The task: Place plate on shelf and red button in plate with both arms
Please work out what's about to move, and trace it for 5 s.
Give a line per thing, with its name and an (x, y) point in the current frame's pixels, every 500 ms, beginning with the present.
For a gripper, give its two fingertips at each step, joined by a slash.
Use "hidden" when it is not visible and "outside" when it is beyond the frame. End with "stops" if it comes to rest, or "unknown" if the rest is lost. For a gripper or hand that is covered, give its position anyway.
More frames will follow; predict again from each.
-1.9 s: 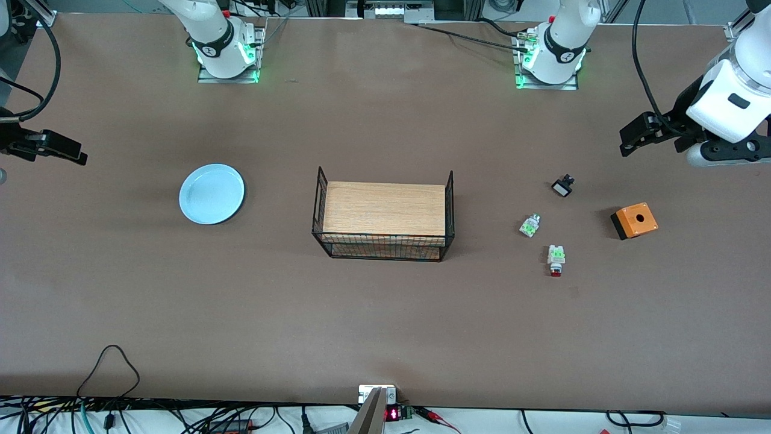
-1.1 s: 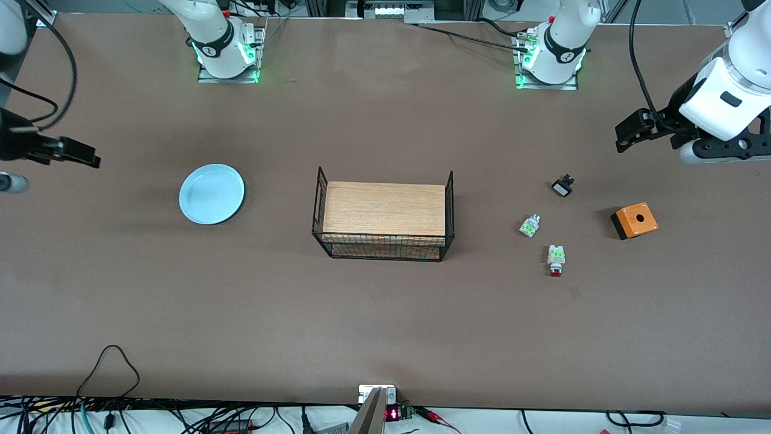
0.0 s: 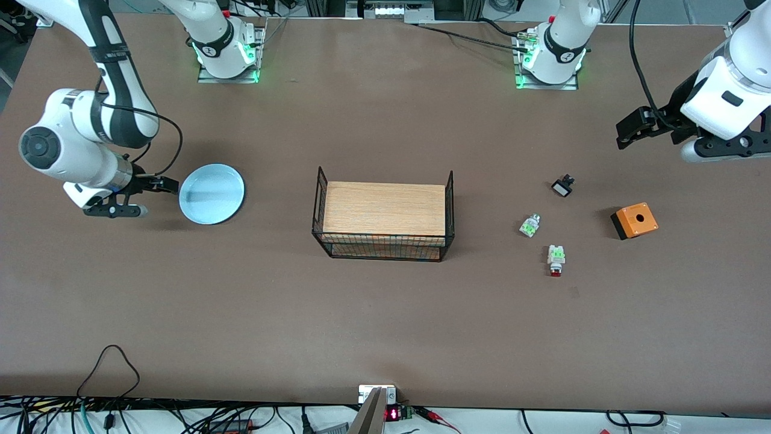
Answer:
light blue plate: (212, 194) (212, 194) (211, 194) (208, 192) (202, 188) (188, 179) (202, 170) (259, 161) (317, 164) (356, 173) (370, 181)
robot's left gripper: (621, 143)/(671, 139) (628, 132)/(679, 127) (629, 129)/(680, 124) (630, 127)/(682, 122) stops
robot's right gripper: (141, 190)/(174, 191) (153, 192)/(184, 192) (162, 189)/(188, 189) (177, 189)/(179, 189) (169, 186)/(171, 186) (146, 172)/(147, 172) (162, 155)/(163, 156) (227, 131)/(227, 132) (297, 127)/(298, 127) (339, 144)/(339, 145) (351, 148)/(352, 149)

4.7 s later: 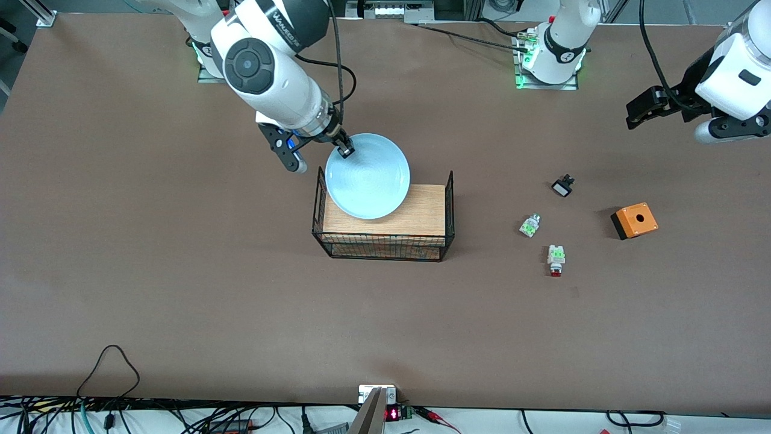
light blue plate: (367, 176) (372, 184) (376, 193) (380, 200) stops
robot's left gripper: (631, 124)/(682, 118) (633, 130)/(684, 124) (638, 131)/(688, 124) (635, 128)/(685, 121) (633, 123)/(683, 116) (617, 135)/(665, 129) (589, 184)/(631, 178) (566, 233)/(604, 230) (540, 261)/(573, 261) (545, 261)/(569, 262) (554, 258)/(569, 259)
robot's right gripper: (346, 142)/(347, 143) (355, 157)/(356, 158) (362, 164)/(363, 165) (358, 166)/(362, 171) (338, 161)/(356, 186) (270, 139)/(305, 160) (166, 170)/(205, 187) (76, 181)/(121, 187) (68, 176)/(113, 179) (72, 164)/(116, 165) (58, 159)/(105, 160)

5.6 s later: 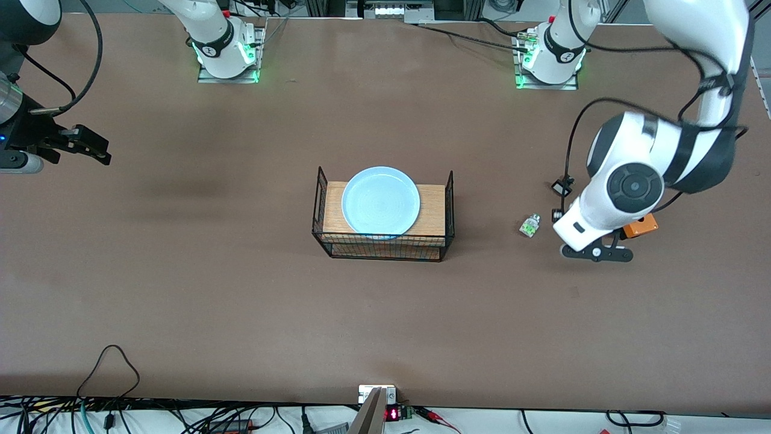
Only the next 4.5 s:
red button with white-green body: hidden hidden (435, 177) hidden hidden hidden (395, 211) stops
robot's left gripper: (568, 222)/(585, 223) (522, 189)/(541, 191) (427, 168)/(446, 168) (380, 190)/(396, 192) (385, 211)/(401, 212) (379, 206)/(414, 210) (457, 177)/(501, 174) (532, 180)/(580, 181) (622, 177)/(670, 181) (626, 164)/(673, 168)

